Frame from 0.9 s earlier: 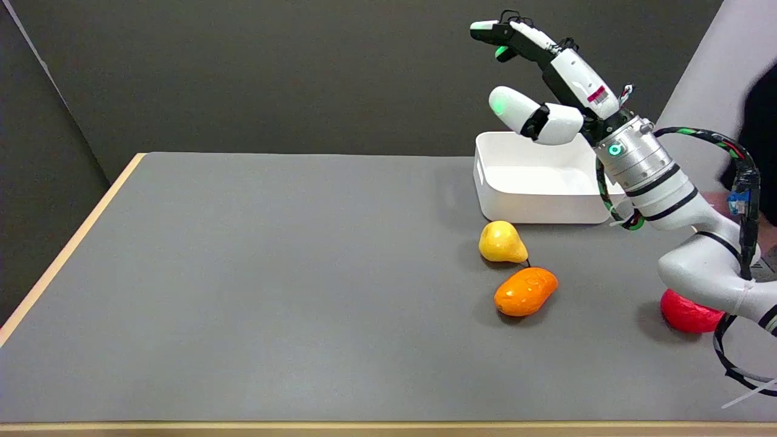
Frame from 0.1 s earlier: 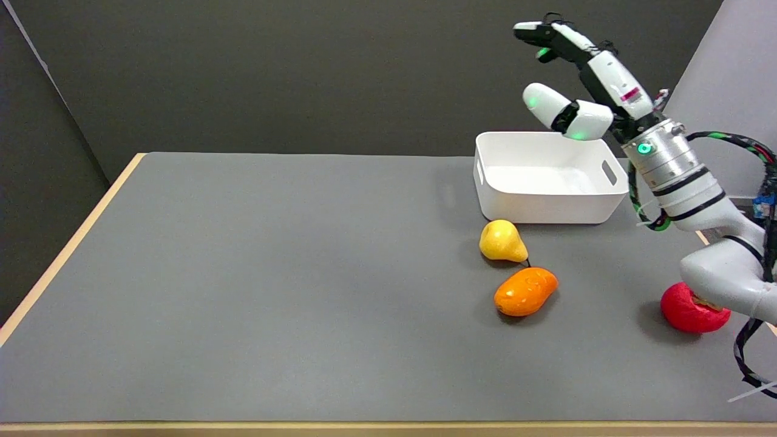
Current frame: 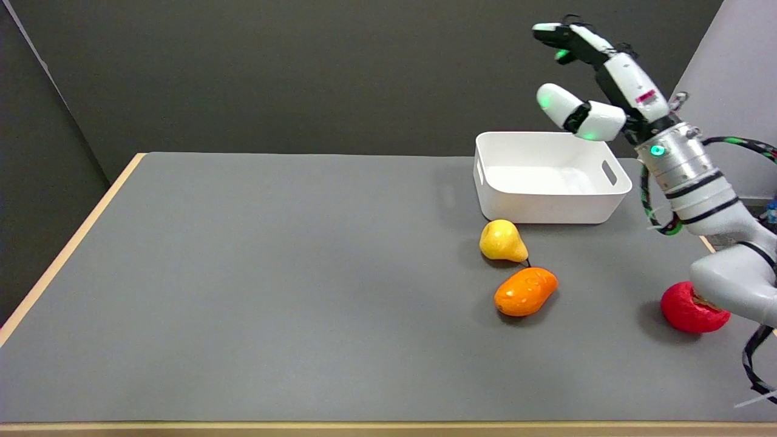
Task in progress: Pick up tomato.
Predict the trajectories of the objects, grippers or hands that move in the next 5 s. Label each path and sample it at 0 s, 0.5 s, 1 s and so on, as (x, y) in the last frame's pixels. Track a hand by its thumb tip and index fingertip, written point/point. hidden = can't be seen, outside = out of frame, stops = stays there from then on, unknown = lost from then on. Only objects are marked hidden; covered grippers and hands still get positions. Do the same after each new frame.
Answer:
white and black robot hand: (540, 91)/(534, 30) (621, 119)/(631, 62) (680, 167)/(694, 112) (696, 181)/(700, 139) (696, 203)/(715, 163) (707, 228)/(731, 191) (705, 248)/(723, 216) (692, 264)/(708, 234) (681, 275)/(696, 242) (676, 289)/(688, 254) (677, 295)/(688, 257)

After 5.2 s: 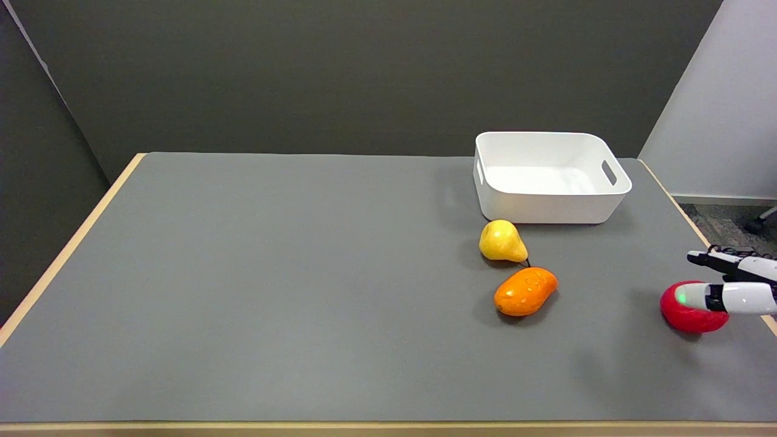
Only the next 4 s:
white and black robot hand: (677, 294)/(688, 256) (677, 310)/(689, 267) (679, 323)/(690, 275) (691, 323)/(692, 272) (692, 319)/(687, 271) (683, 316)/(678, 273) (682, 319)/(674, 279) (680, 329)/(675, 285) (678, 341)/(677, 291)

